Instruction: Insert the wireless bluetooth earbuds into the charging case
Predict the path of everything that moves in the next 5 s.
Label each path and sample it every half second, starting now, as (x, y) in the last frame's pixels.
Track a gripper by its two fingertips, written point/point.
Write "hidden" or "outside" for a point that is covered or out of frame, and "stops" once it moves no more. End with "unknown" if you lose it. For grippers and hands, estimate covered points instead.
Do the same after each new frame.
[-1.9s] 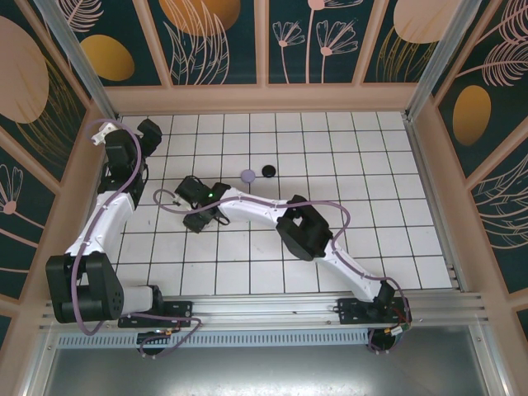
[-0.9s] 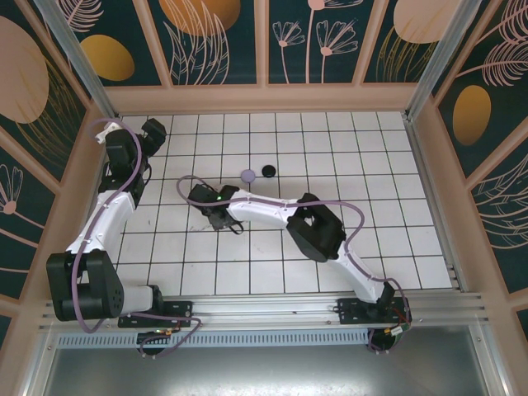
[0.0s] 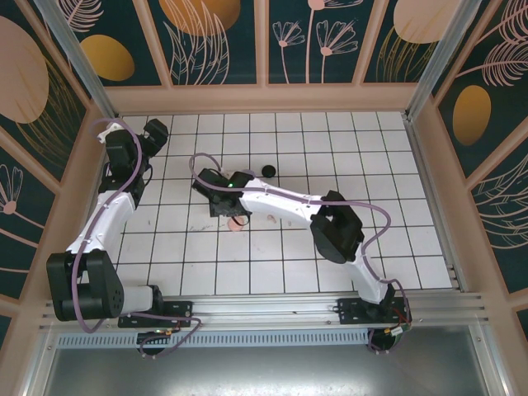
pink charging case: (236, 224) (236, 224) (236, 224) (236, 224) hidden hidden hidden hidden (255, 152) stops
robot's left gripper: (138, 144)/(157, 125) (138, 144)/(157, 125) (138, 144)/(157, 125) (138, 144)/(157, 125) (139, 144)/(158, 125) (157, 148)/(174, 133) (200, 161)/(215, 156) (232, 164)/(245, 166) (241, 161)/(250, 163) (246, 156)/(254, 157) (250, 153)/(254, 154)
robot's right gripper: (221, 208)/(243, 206) (225, 213)/(246, 210) (227, 223)/(247, 218) (229, 225)/(246, 220) (230, 225)/(242, 222) (236, 215)/(249, 213) (267, 149)/(280, 153) (259, 146)/(269, 154) (251, 145)/(261, 154) (247, 148)/(256, 157) (246, 148)/(255, 156)

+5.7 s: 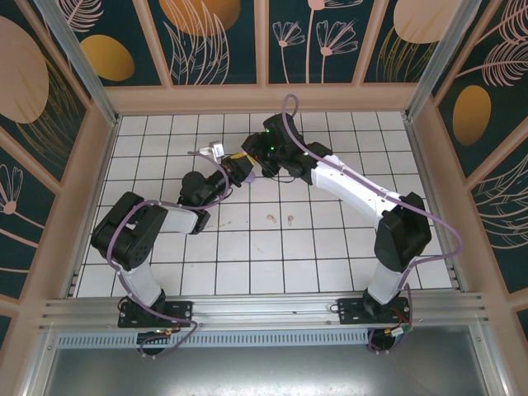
pink charging case: (251, 153) (256, 157) (262, 161) (266, 169) (269, 174) (269, 175) (269, 175) (267, 172) (262, 164) (257, 156) (241, 145)
robot's left gripper: (251, 153)/(253, 154) (252, 152)/(254, 152) (261, 161)/(263, 163) (268, 175)/(270, 176) (269, 175)/(270, 177) (269, 175)/(270, 177) (269, 175)/(270, 177) (268, 176)/(269, 177) (268, 173)/(269, 175) (256, 158)/(258, 161) (233, 144)/(237, 147)
robot's right gripper: (246, 147)/(256, 156) (249, 125)/(265, 141) (287, 157)/(306, 165) (278, 176)/(295, 176) (272, 175)/(288, 174) (283, 168)/(298, 169) (270, 171)/(284, 170) (275, 171)/(288, 171) (280, 175)/(293, 175) (286, 192)/(300, 194) (274, 211)/(288, 209)

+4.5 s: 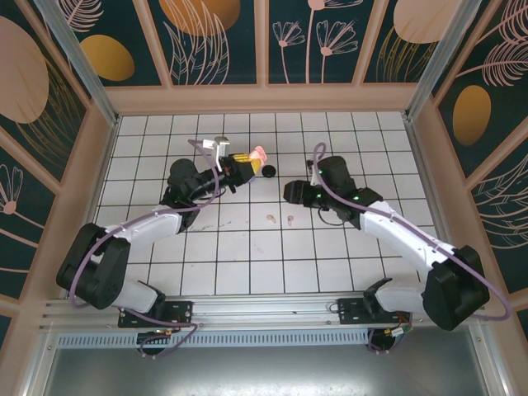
pink charging case: (257, 156) (241, 145) (224, 134) (220, 132) (219, 131) (219, 131) (219, 131) (218, 132) (219, 139) (227, 152) (223, 146)
robot's left gripper: (257, 158)/(259, 161) (233, 145)/(237, 147) (220, 135)/(225, 138) (219, 135)/(223, 137) (219, 135)/(223, 137) (219, 135)/(223, 137) (219, 135)/(223, 137) (218, 134)/(222, 136) (218, 143)/(222, 146) (227, 154)/(231, 158) (233, 151)/(236, 155)
robot's right gripper: (286, 192)/(300, 194) (274, 211)/(289, 210) (265, 216)/(278, 212) (265, 219)/(277, 215) (265, 219)/(276, 214) (267, 218)/(276, 214) (268, 218)/(273, 216) (270, 214)/(274, 212) (269, 190)/(273, 189) (267, 147)/(271, 147) (269, 142)/(274, 142)

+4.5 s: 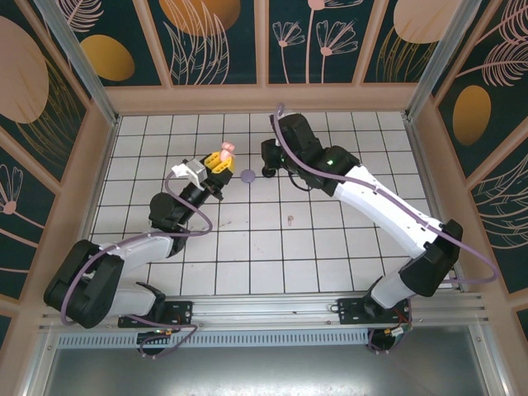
pink charging case: (227, 152) (223, 146) (220, 140) (223, 138) (238, 141) (253, 144) (263, 151) (268, 154) stops
robot's left gripper: (227, 154)/(231, 158) (232, 151)/(236, 154) (220, 143)/(224, 144) (220, 140)/(224, 141) (222, 139)/(226, 141) (252, 146)/(254, 149) (266, 155)/(267, 158) stops
robot's right gripper: (267, 147)/(271, 147) (269, 143)/(274, 143) (274, 205)/(277, 204) (271, 217)/(275, 216) (265, 218)/(280, 217) (272, 163)/(287, 163) (278, 159)/(288, 157) (277, 160)/(286, 157) (278, 158)/(285, 156) (276, 158)/(281, 156) (277, 156)/(278, 155)

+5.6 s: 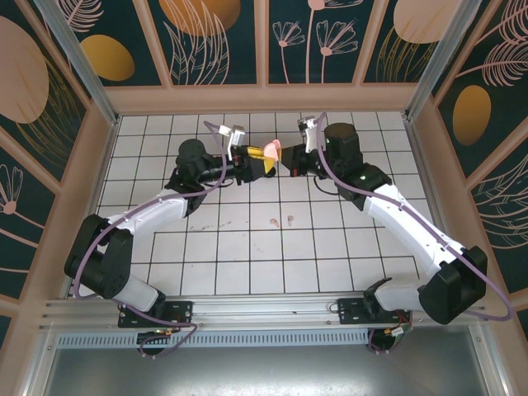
pink charging case: (272, 150) (287, 145) (287, 152) (282, 155) (277, 159) (275, 158) (274, 157) (260, 148) (238, 135) (219, 130) (210, 130)
robot's left gripper: (270, 155)/(273, 161) (269, 137)/(275, 148) (269, 157)/(273, 166) (271, 159)/(274, 168) (271, 157)/(273, 165) (272, 158)/(274, 166) (273, 160)/(274, 163) (270, 159)/(271, 162) (239, 129)/(243, 134) (218, 132)/(223, 136) (214, 131)/(218, 136)
robot's right gripper: (280, 152)/(280, 152) (298, 144)/(298, 144) (297, 151)/(297, 151) (289, 156)/(289, 156) (283, 159)/(283, 159) (279, 158)/(280, 158) (281, 156)/(281, 156) (283, 154)/(291, 149) (289, 197)/(299, 195) (271, 217)/(281, 214) (268, 222)/(278, 218)

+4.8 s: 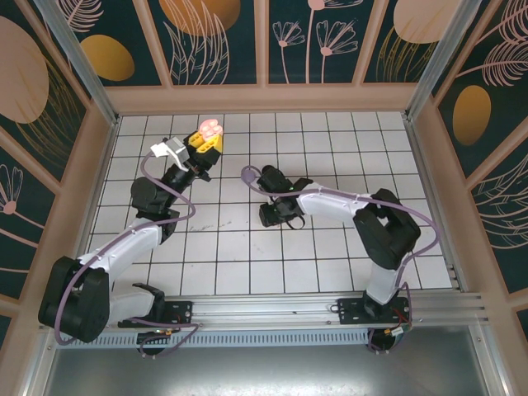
pink charging case: (210, 130) (211, 131) (212, 131) (213, 132) (213, 132) (216, 138) (228, 145) (241, 150) (245, 147) stops
robot's left gripper: (214, 131)/(218, 135) (214, 132)/(219, 136) (215, 132)/(220, 137) (215, 133)/(220, 137) (216, 133)/(220, 137) (216, 136)/(221, 141) (232, 148)/(236, 153) (243, 149)/(247, 154) (247, 147)/(251, 153) stops
robot's right gripper: (267, 219)/(277, 216) (269, 223)/(279, 219) (268, 223)/(277, 220) (270, 223)/(276, 220) (271, 222)/(274, 221) (267, 196)/(270, 195) (264, 136)/(267, 135) (264, 129)/(267, 127) (252, 137)/(256, 136) (246, 138)/(249, 137) (246, 143)/(249, 142)

